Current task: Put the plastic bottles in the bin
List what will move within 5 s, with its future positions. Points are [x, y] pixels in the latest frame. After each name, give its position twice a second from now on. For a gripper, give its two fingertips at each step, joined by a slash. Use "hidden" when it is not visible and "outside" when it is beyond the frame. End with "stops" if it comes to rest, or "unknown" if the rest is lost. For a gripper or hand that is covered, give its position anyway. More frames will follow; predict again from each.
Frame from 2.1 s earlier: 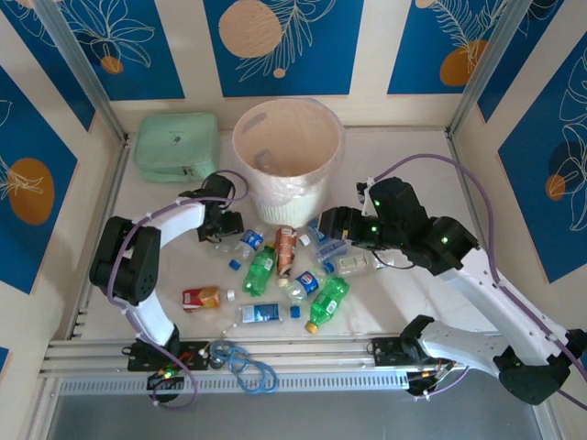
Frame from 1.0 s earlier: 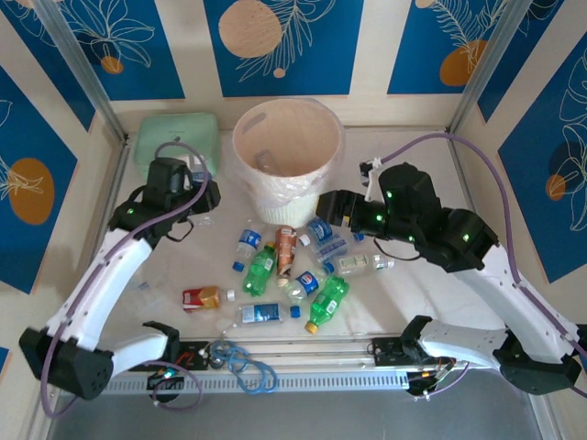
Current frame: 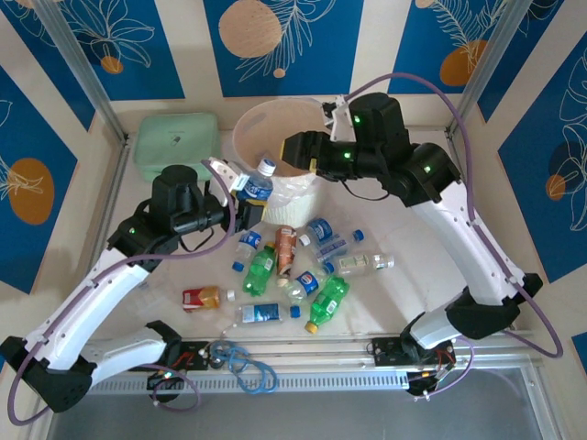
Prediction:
clear bottle with blue label and white cap: [254, 194] [254, 195] [254, 196] [258, 191] [277, 167] [297, 142] [301, 155] [299, 170] stops
robot's left gripper: [251, 190]/[265, 203] [254, 190]/[267, 204] [253, 191]/[266, 205] [244, 183]/[271, 208] [205, 185]/[242, 194] [173, 243]/[207, 231] [171, 276]/[203, 258] [178, 304]/[204, 278] [189, 310]/[215, 285] [196, 297]/[221, 275] [198, 290]/[219, 274]
robot's right gripper: [282, 153]/[301, 160] [263, 163]/[281, 168] [263, 169]/[275, 171] [265, 169]/[273, 170] [298, 133]/[305, 136] [337, 103]/[343, 108] [314, 109]/[332, 121] [297, 139]/[319, 146] [298, 167]/[320, 172] [295, 186]/[318, 191] [300, 224]/[322, 228]

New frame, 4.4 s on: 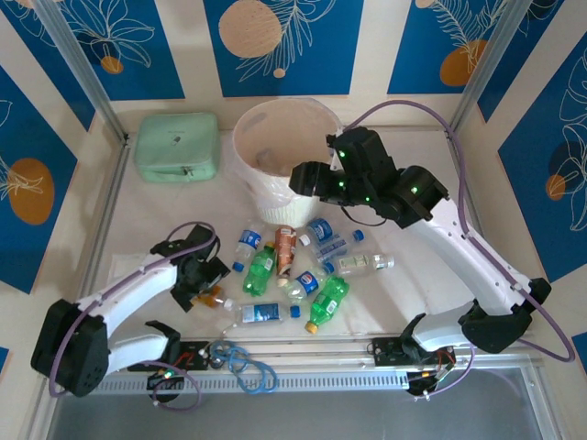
orange bottle with red label: [205, 294] [208, 292] [210, 290] [213, 283] [227, 245] [238, 216] [243, 204] [244, 201] [245, 200] [245, 199] [261, 166]
robot's left gripper: [195, 301]/[221, 278] [198, 290]/[220, 274] [195, 291]/[217, 276] [199, 284]/[216, 274] [218, 242]/[229, 229] [236, 208]/[242, 195] [243, 194]/[244, 181] [246, 192]/[246, 179] [247, 190]/[245, 177] [247, 192]/[245, 176] [224, 188]/[233, 168]
robot's right gripper: [295, 180]/[318, 185] [300, 219]/[321, 223] [300, 233]/[321, 237] [295, 239]/[316, 242] [257, 246]/[278, 244] [253, 243]/[270, 243] [258, 235]/[273, 239] [255, 220]/[267, 226] [251, 222]/[261, 226] [254, 223]/[260, 225] [270, 194]/[276, 197]

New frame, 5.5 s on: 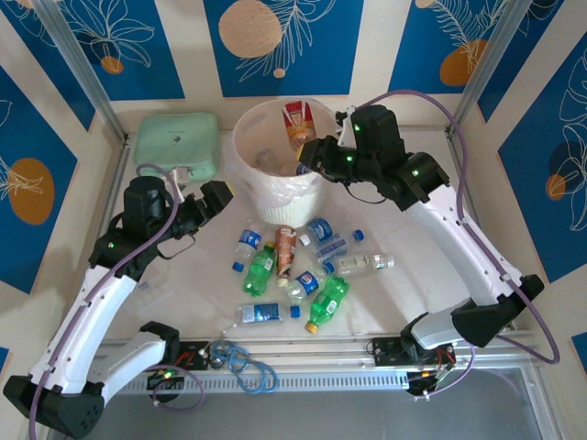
clear bottle with white and green label: [361, 264] [361, 264] [361, 264] [361, 264] [361, 264] [361, 264] [363, 265] [364, 266] [366, 267] [362, 259] [358, 249]
robot's left gripper: [212, 209]/[231, 191] [211, 211]/[231, 194] [211, 214]/[231, 199] [212, 228]/[232, 213] [211, 245]/[231, 231] [211, 245]/[232, 231] [213, 245]/[233, 231] [214, 245]/[233, 232] [214, 246]/[234, 232] [214, 241]/[234, 228] [219, 213]/[239, 202]
robot's right gripper: [301, 156]/[308, 160] [304, 147]/[319, 156] [317, 168]/[334, 175] [350, 227]/[368, 236] [373, 243]/[389, 256] [386, 251]/[398, 266] [382, 252]/[394, 268] [378, 253]/[389, 268] [377, 257]/[385, 267] [381, 250]/[387, 258] [377, 222]/[385, 231]

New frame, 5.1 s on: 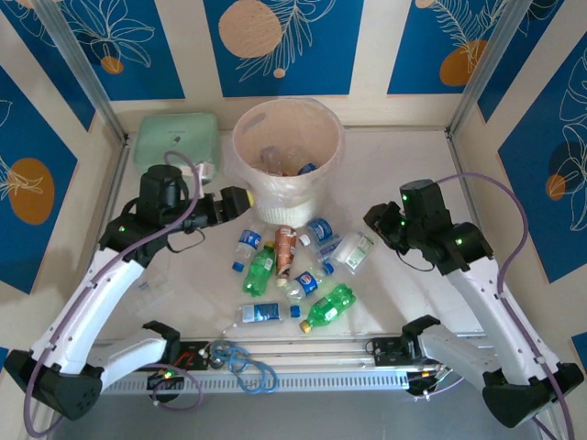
clear bottle with white and green label: [357, 247] [329, 241] [322, 228] [319, 213] [318, 209] [313, 199] [289, 151] [271, 117] [277, 144] [288, 162] [286, 166]
robot's left gripper: [231, 207]/[251, 199] [287, 224]/[306, 228] [304, 227]/[319, 231] [322, 210]/[319, 205] [322, 217]/[320, 213] [325, 217]/[322, 214] [313, 202]/[311, 198] [262, 114]/[275, 109] [263, 150]/[282, 147] [252, 143]/[279, 141] [205, 190]/[235, 191]
robot's right gripper: [370, 219]/[378, 227] [333, 210]/[342, 216] [322, 188]/[329, 193] [330, 174]/[333, 178] [333, 172]/[335, 176] [333, 171]/[335, 175] [342, 164]/[350, 177] [373, 210]/[387, 226] [370, 233]/[386, 247] [363, 234]/[380, 246] [351, 266]/[372, 274]

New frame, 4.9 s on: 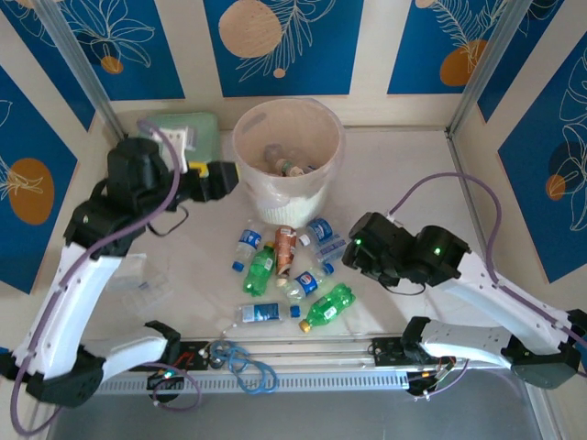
green bottle with yellow cap: [328, 307] [328, 307] [328, 307] [328, 307] [328, 307] [328, 307] [331, 291] [328, 247] [319, 231] [314, 220] [313, 219]
robot's left gripper: [209, 166]/[238, 167] [213, 226]/[239, 224] [221, 227]/[245, 224] [223, 228]/[246, 225] [224, 228]/[247, 226] [226, 228]/[249, 226] [228, 227]/[251, 224] [277, 231]/[288, 237] [290, 243]/[299, 249] [296, 244]/[302, 248] [297, 244]/[300, 247]
robot's right gripper: [352, 256]/[373, 265] [346, 286]/[370, 298] [339, 290]/[360, 303] [333, 289]/[353, 304] [335, 289]/[355, 305] [335, 290]/[352, 303] [338, 272]/[354, 286] [342, 215]/[357, 229] [336, 195]/[350, 209] [327, 192]/[341, 206] [327, 191]/[340, 205]

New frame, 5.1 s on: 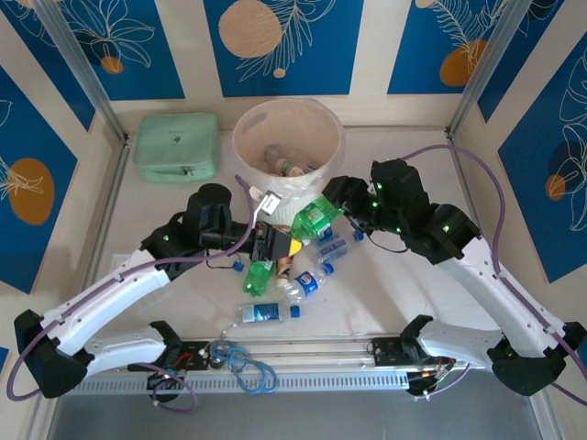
green bottle with yellow cap: [313, 219] [318, 196] [297, 140] [282, 132] [271, 154] [265, 168] stops
robot's left gripper: [297, 243]/[300, 246] [291, 220]/[296, 224] [277, 143]/[285, 145] [262, 152]/[282, 156] [233, 152]/[262, 157] [221, 238]/[243, 245] [245, 281]/[265, 297] [257, 295]/[276, 323] [262, 297]/[279, 326] [263, 302]/[276, 323] [266, 298]/[276, 314]
robot's right gripper: [327, 191]/[341, 205] [360, 183]/[375, 203] [362, 221]/[380, 238] [331, 257]/[354, 268] [325, 261]/[349, 271] [335, 264]/[357, 276] [346, 262]/[367, 277] [350, 262]/[369, 279] [351, 263]/[369, 280] [353, 261]/[371, 279] [350, 259]/[367, 276]

